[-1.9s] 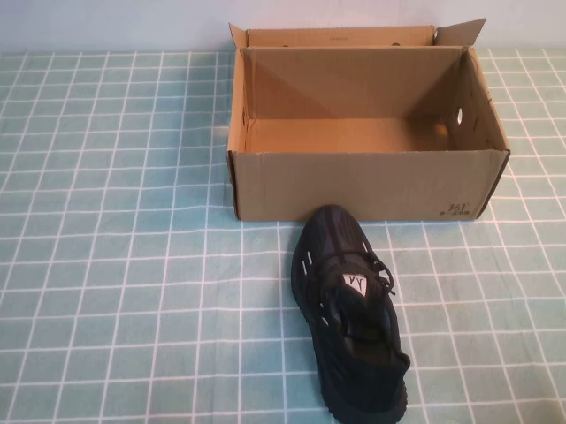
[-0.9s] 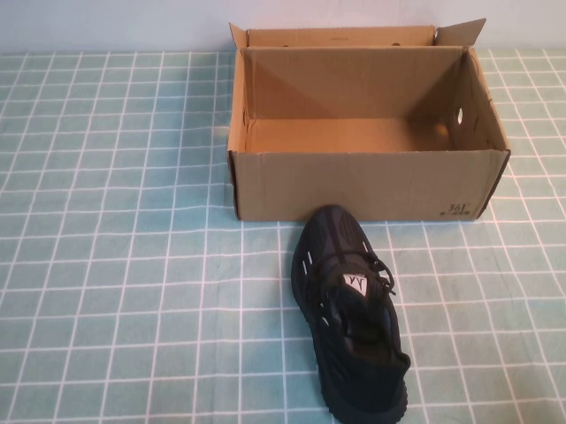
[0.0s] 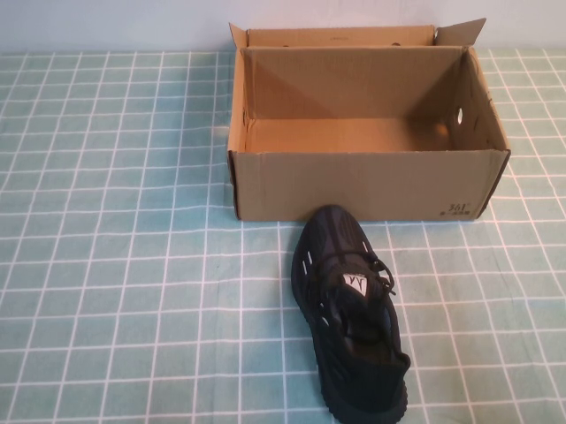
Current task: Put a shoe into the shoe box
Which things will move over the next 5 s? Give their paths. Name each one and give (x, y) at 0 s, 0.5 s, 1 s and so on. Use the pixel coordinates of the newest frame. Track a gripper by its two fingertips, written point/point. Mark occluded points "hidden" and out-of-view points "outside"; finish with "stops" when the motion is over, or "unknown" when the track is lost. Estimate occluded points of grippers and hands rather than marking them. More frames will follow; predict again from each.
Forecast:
black sneaker: (351, 315) (351, 315) (351, 315) (351, 315) (352, 315) (352, 315) (354, 316) (368, 315) (407, 304) (427, 295) (406, 267)
robot's right gripper: outside outside (435, 315)/(436, 315) (347, 308)/(373, 272) (351, 289)/(371, 248) (350, 278)/(369, 241) (352, 280)/(363, 257) (374, 275)/(375, 274) (428, 223)/(428, 222) (433, 224)/(433, 224) (421, 195)/(422, 195)

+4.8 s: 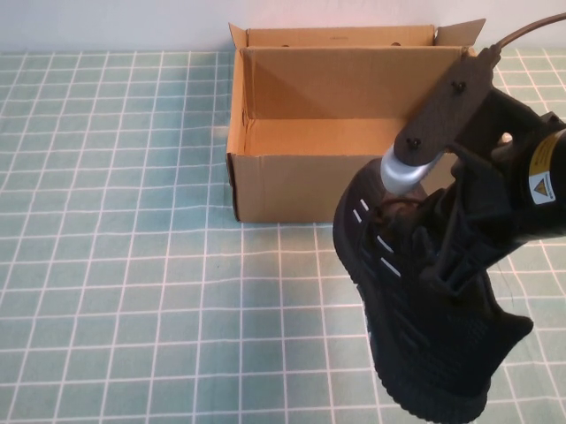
black sneaker: (423, 291) (381, 230) (370, 186) (365, 147) (361, 109) (354, 104) (347, 97) (344, 92) (338, 87) (332, 81) (354, 63)
robot's left gripper: outside outside (100, 151)/(100, 151) (269, 84)/(275, 87) (322, 104)/(381, 147) (324, 111)/(387, 150) (306, 117)/(354, 144) (317, 123)/(328, 130) (317, 123)/(321, 127) (275, 62)/(279, 65) (306, 17)/(308, 21)
robot's right gripper: (432, 222)/(432, 222) (397, 154)/(397, 154) (353, 102)/(354, 102) (377, 47)/(377, 47) (376, 45)/(377, 44) (367, 50)/(368, 49) (364, 49)/(365, 49) (368, 54)/(369, 54) (368, 73)/(386, 63) (401, 21)/(414, 15) (513, 180)/(514, 179)

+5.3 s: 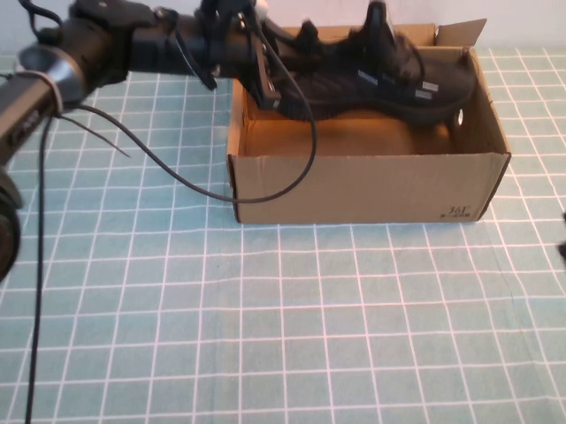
black sneaker: (367, 82) (363, 88) (358, 113) (353, 119) (351, 129) stops
robot's left gripper: (316, 56)/(317, 59) (314, 61)/(315, 64) (315, 89)/(316, 92) (315, 83)/(319, 90) (310, 49)/(330, 60) (291, 62)/(316, 64) (276, 94)/(297, 100) (270, 98)/(291, 104) (275, 106)/(287, 110) (285, 115)/(297, 119) (291, 117)/(292, 117)

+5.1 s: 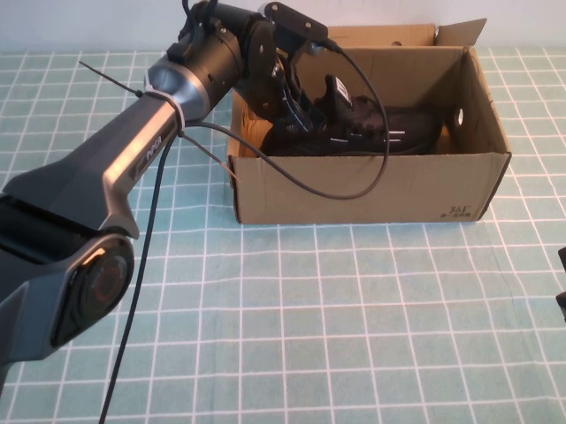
black sneaker: (350, 131) (356, 123) (358, 119) (354, 119) stops
open cardboard shoe box: (364, 129) (371, 128) stops
robot's left gripper: (292, 116)/(292, 117) (309, 81)/(310, 81) (316, 66)/(316, 66) (304, 63)/(304, 63) (303, 56)/(321, 65) (307, 86)/(328, 91) (302, 73)/(324, 79) (293, 24)/(294, 25) outside (141, 51)/(141, 51) (43, 261)/(44, 261)
robot's right gripper: outside outside outside outside outside (564, 266)/(564, 266) outside outside outside outside outside

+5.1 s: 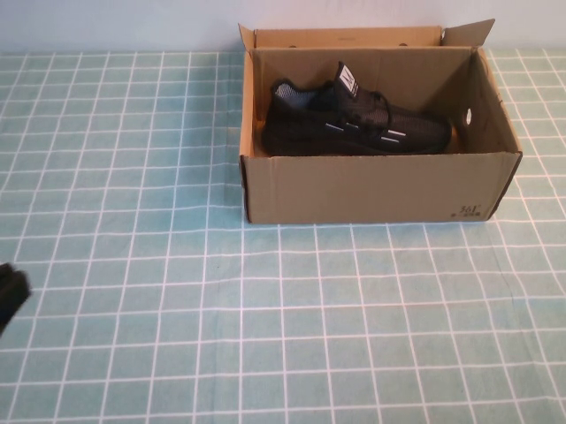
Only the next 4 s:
robot's left gripper: (22, 276)/(22, 276) (11, 326)/(11, 326) (37, 356)/(37, 356) (37, 356)/(37, 357) (37, 356)/(37, 357) (37, 357)/(37, 357) (37, 356)/(37, 357) (37, 356)/(37, 356) outside

